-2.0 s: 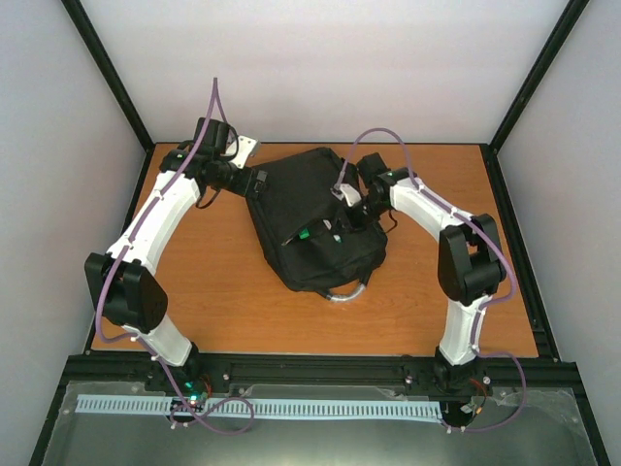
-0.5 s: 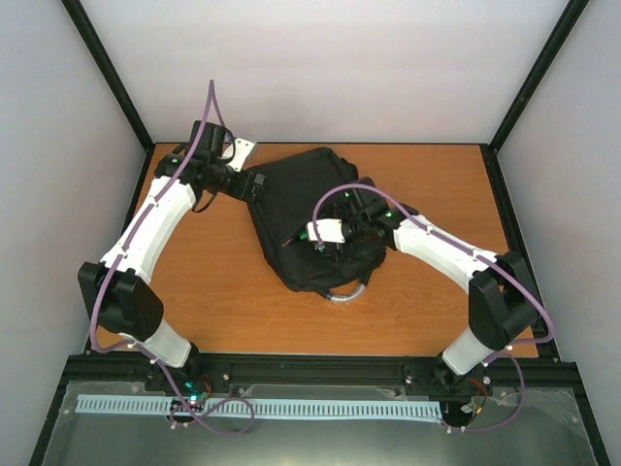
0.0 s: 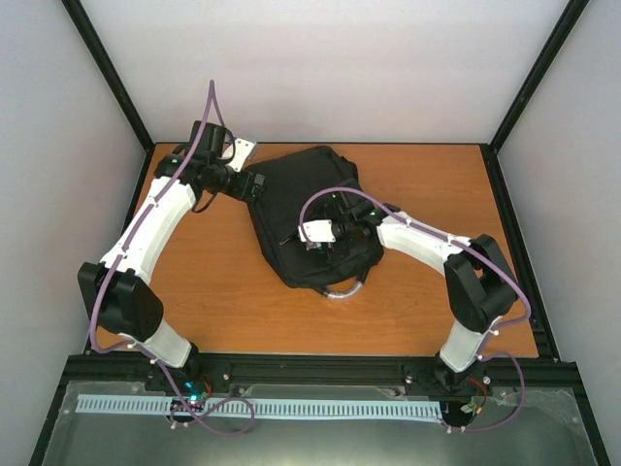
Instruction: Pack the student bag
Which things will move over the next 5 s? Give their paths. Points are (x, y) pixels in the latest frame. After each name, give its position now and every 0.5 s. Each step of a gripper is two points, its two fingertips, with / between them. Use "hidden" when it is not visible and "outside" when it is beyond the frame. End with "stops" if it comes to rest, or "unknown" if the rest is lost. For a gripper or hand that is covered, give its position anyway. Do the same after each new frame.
black backpack: (315, 219) (315, 211) (315, 211) (315, 211) (315, 211) (313, 210) (312, 210) (312, 210) (312, 210) (319, 207) (319, 207)
robot's left gripper: (233, 176)/(265, 189) (233, 176)/(265, 189) (233, 177)/(265, 190) (232, 178)/(263, 191) (231, 179)/(263, 193) (228, 197)/(260, 202) (234, 230)/(250, 218) (243, 232)/(258, 217) (264, 229)/(277, 219) (275, 223)/(276, 222) (276, 222)/(276, 222)
robot's right gripper: (321, 251)/(313, 217) (317, 236)/(310, 201) (319, 239)/(311, 204) (315, 227)/(309, 193) (315, 210)/(312, 176) (312, 226)/(312, 190) (288, 221)/(298, 198) (291, 237)/(300, 230) (290, 227)/(300, 223) (293, 233)/(302, 229) (292, 231)/(301, 228)

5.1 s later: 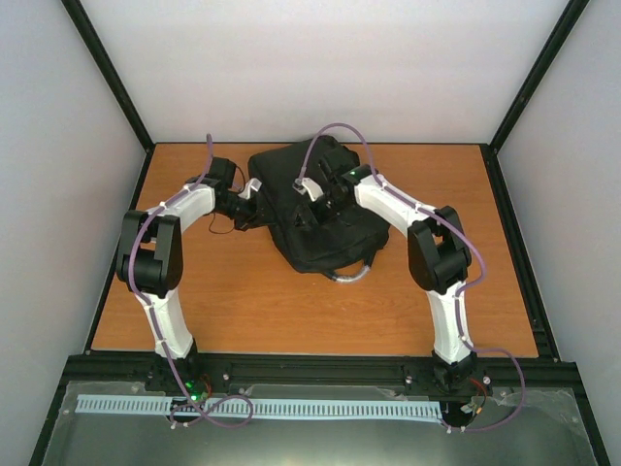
robot's left gripper: (276, 221)/(276, 221) (277, 221)/(277, 221) (277, 220)/(277, 220) (275, 220)/(275, 220) (273, 223)/(285, 213) (284, 221)/(290, 214) (289, 218)/(290, 218) (290, 219)/(291, 219) stops
robot's right gripper: (291, 229)/(300, 225) (292, 225)/(295, 223) (293, 223)/(295, 222) (293, 223)/(293, 223) (295, 217)/(295, 217) (294, 219)/(295, 219) (300, 220)/(301, 220) (329, 209)/(329, 209) (361, 204)/(361, 204) (380, 201)/(380, 201) (382, 209)/(382, 209)

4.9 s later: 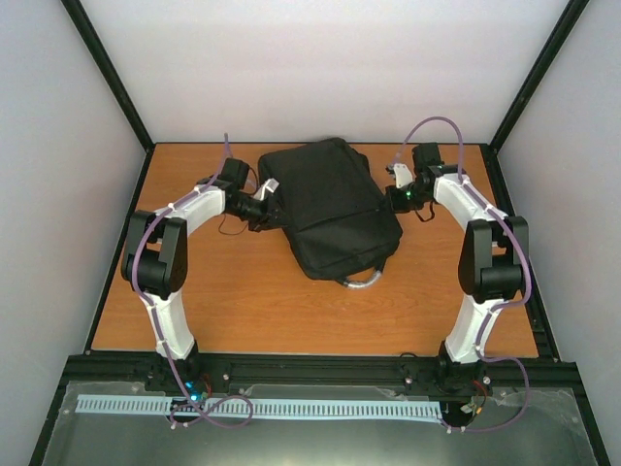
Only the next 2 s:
black backpack: (330, 211) (327, 215) (316, 221) stops
robot's left gripper: (290, 223)/(290, 223) (285, 229)/(285, 228) (268, 227)/(280, 224) (249, 202)/(272, 204) (200, 151)/(234, 155)
robot's right gripper: (382, 208)/(382, 208) (379, 217)/(396, 217) (354, 248)/(369, 247) (369, 220)/(387, 215) (405, 137)/(445, 126)

